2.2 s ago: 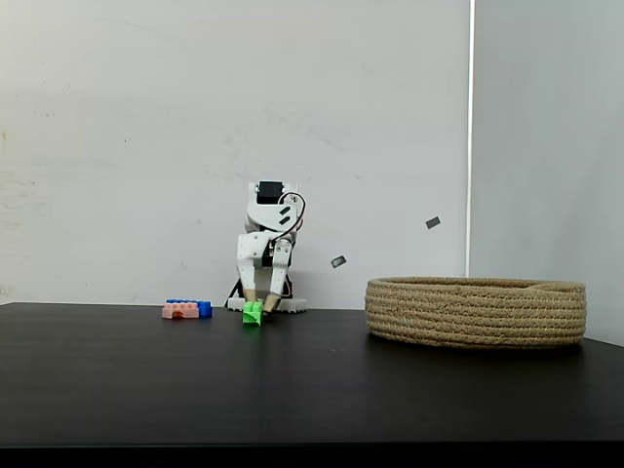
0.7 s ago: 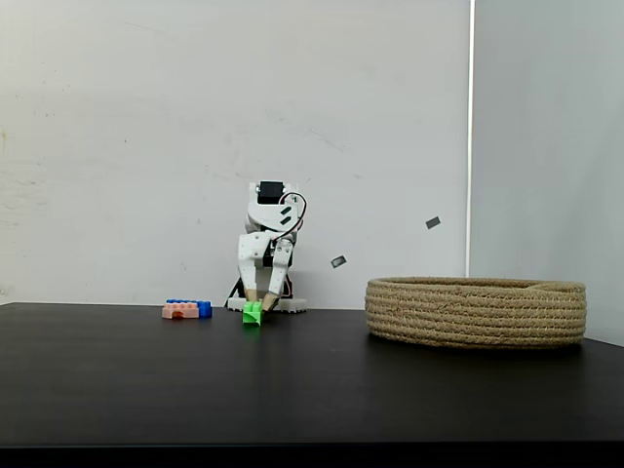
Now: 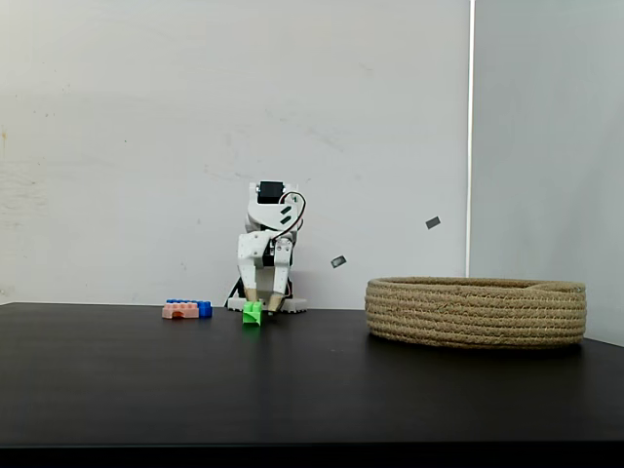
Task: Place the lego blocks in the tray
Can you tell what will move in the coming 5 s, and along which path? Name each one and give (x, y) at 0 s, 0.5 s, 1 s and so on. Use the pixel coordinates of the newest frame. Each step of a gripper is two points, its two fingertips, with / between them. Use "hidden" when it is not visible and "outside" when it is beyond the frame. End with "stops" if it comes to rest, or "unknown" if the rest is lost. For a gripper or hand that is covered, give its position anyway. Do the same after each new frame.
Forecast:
green lego block: (253, 313) (253, 313) (253, 313) (253, 313) (251, 313) (255, 291) (329, 228) hidden hidden hidden hidden
gripper: (258, 320)/(265, 320) (256, 306)/(299, 306) (250, 302)/(293, 303) (236, 308)/(279, 310) (236, 317)/(274, 318) (243, 313)/(257, 314) (317, 193)/(331, 191) (416, 234)/(431, 231) (393, 228)/(454, 220) (222, 232)/(277, 239) (174, 260)/(222, 276)

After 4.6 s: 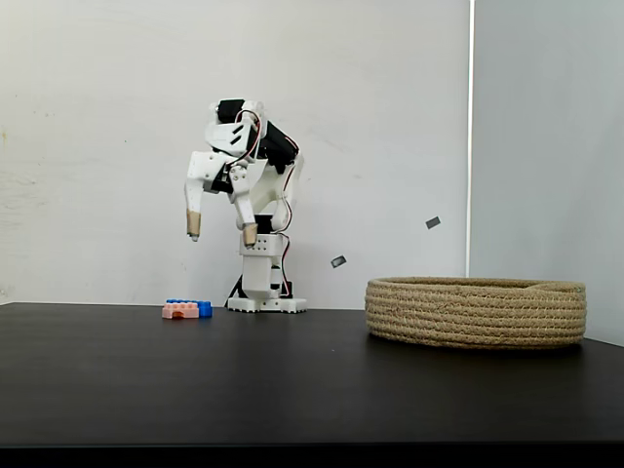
blue lego block: (189, 308) (189, 308) (189, 308) (189, 308) (189, 308) (186, 308) (176, 306) (214, 283) (317, 223) hidden hidden
pink lego block: (180, 310) (180, 310) (180, 310) (180, 310) (180, 310) (176, 310) (160, 312) stops
gripper: (201, 238)/(254, 249) (171, 267)/(219, 284) (171, 287)/(218, 303) (170, 296)/(215, 310) (167, 304)/(210, 318) (167, 314)/(207, 327) (171, 322)/(183, 326) (193, 278)/(206, 282) (308, 214)/(322, 213) (411, 248)/(433, 244) (371, 231)/(432, 223)

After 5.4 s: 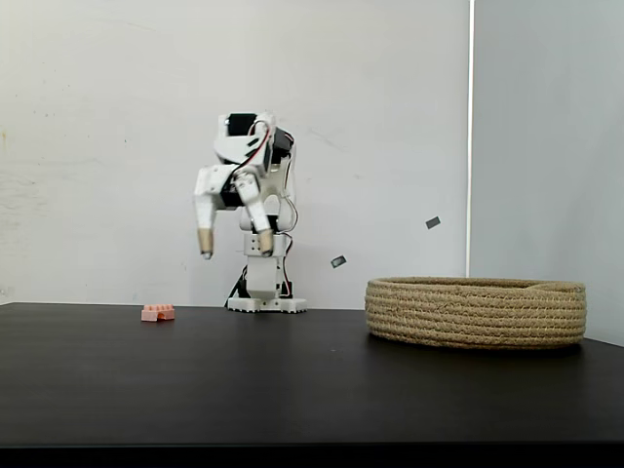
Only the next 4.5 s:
pink lego block: (158, 313) (158, 313) (158, 313) (156, 313) (161, 300) (206, 267) (347, 238) (412, 231) hidden hidden
gripper: (219, 253)/(276, 252) (162, 292)/(212, 298) (143, 305)/(192, 312) (140, 318)/(173, 323) (145, 326)/(157, 328) (189, 261)/(204, 262) (358, 242)/(372, 241) (395, 238)/(444, 231) (290, 264)/(290, 264) (257, 302)/(257, 302)

